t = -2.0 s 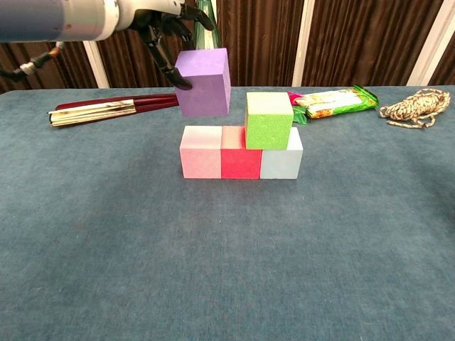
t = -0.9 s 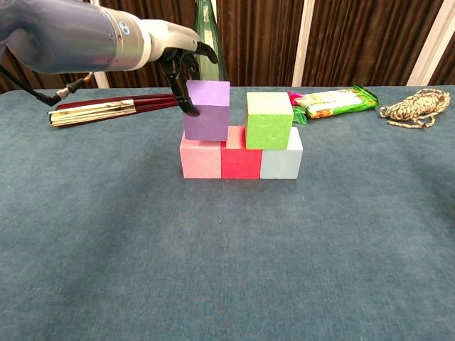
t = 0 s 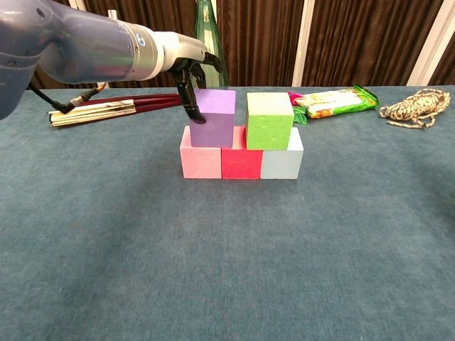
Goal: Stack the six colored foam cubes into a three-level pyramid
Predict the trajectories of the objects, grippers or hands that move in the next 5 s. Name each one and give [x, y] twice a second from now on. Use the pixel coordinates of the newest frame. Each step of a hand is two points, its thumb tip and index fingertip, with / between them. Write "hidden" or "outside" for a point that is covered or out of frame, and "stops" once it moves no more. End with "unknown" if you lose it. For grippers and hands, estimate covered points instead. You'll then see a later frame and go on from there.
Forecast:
purple foam cube: [213, 118] [214, 118] [217, 115] [221, 116] [224, 118] stops
left robot hand: [203, 121]/[205, 92] [205, 121]/[206, 92] [208, 118]/[208, 89] [212, 119]/[210, 90] [214, 121]/[212, 92] [216, 123]/[214, 94] [219, 123]/[216, 94] [218, 124]/[216, 95] [216, 129]/[218, 93] [217, 129]/[223, 92] [223, 130]/[226, 93]

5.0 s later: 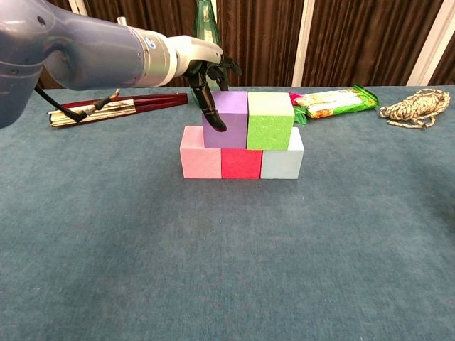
left robot hand: [223, 130]/[226, 93] [221, 131]/[223, 94] [217, 132]/[220, 94] [204, 128]/[209, 92] [177, 116]/[182, 83] [169, 126]/[176, 99] [186, 135]/[192, 106] [201, 138]/[205, 106] [194, 134]/[198, 103] [174, 124]/[179, 94] [130, 88]/[138, 33]

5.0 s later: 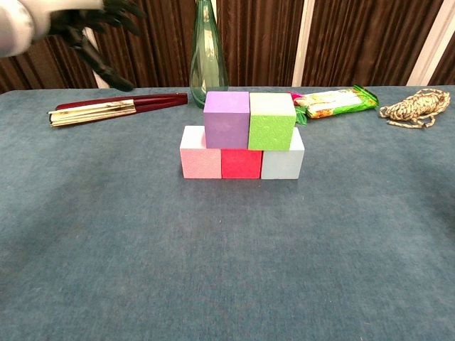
yellow foam cube: hidden hidden hidden hidden hidden hidden hidden [423, 74] [334, 58] [282, 62] [264, 67]
left robot hand: [130, 88]/[138, 33] [18, 99]/[24, 22] outside outside outside outside outside outside outside outside outside
right robot hand: outside outside outside outside outside outside outside outside [342, 59]/[322, 35] [277, 64]/[269, 40] [255, 66]/[255, 43]

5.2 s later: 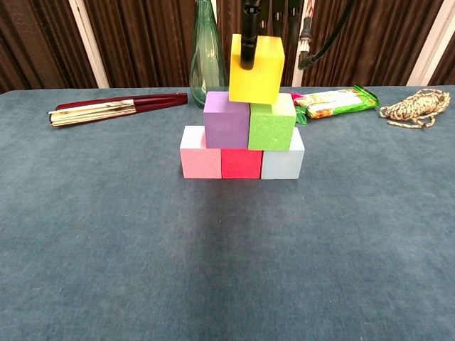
yellow foam cube: [257, 69] [250, 75] [251, 79] [253, 77] [261, 80] stops
right robot hand: [247, 67]/[249, 45] [240, 72]/[243, 50] [242, 77]/[244, 55] [244, 75]/[245, 53] [252, 78]/[252, 55] [251, 83]/[251, 58] [249, 80]/[245, 54] [241, 84]/[234, 43] [237, 79]/[226, 33] [239, 84]/[223, 35] [238, 87]/[223, 37]

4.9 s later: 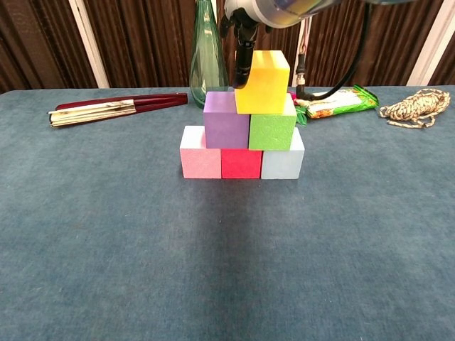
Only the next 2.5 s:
right robot hand: [239, 87]/[223, 37] [235, 87]/[221, 36] [235, 87]/[219, 35] [284, 74]/[268, 18] [358, 60]/[346, 4] outside

